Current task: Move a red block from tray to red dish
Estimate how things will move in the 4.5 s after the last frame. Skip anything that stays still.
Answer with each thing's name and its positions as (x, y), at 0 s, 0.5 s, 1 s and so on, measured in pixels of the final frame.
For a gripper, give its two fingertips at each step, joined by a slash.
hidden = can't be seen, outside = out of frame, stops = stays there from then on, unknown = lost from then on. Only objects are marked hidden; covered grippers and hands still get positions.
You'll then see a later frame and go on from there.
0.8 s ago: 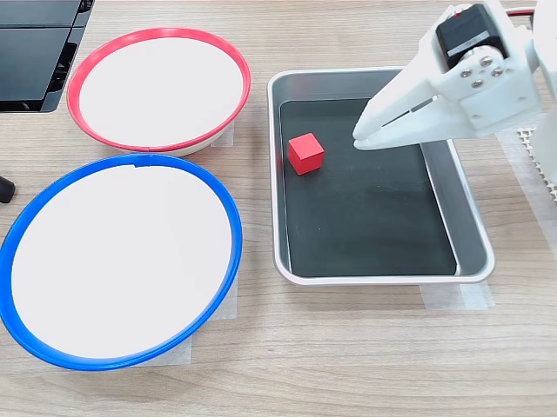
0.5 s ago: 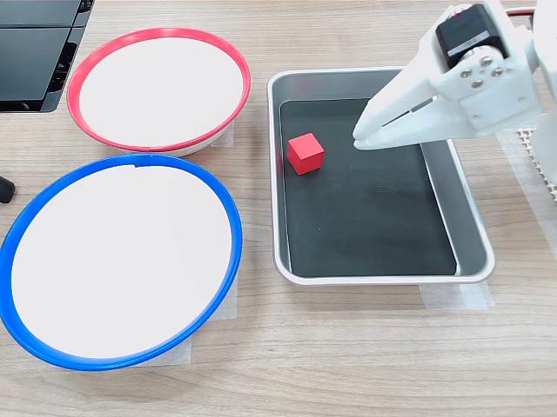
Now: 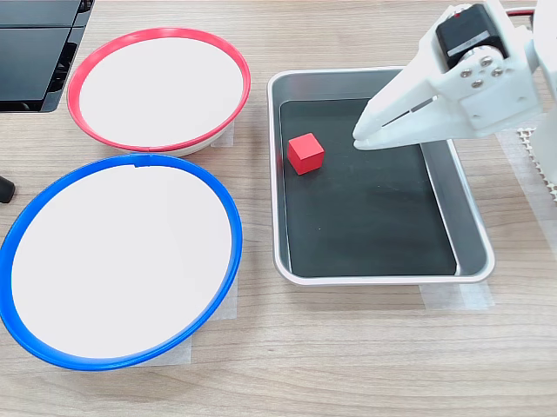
red block: (305, 154) (305, 154) (305, 154) (305, 154) (310, 149) (289, 121) (166, 51) (154, 105) (149, 126) (149, 126)
white robot gripper: (355, 136)/(356, 145) (359, 147)/(361, 155) (348, 98)/(356, 101) (313, 122)/(335, 110) (293, 149)/(323, 128) (272, 127)/(303, 110) (155, 38)/(190, 37) (175, 26)/(195, 32) (284, 85)/(291, 95) (352, 125)/(354, 134)

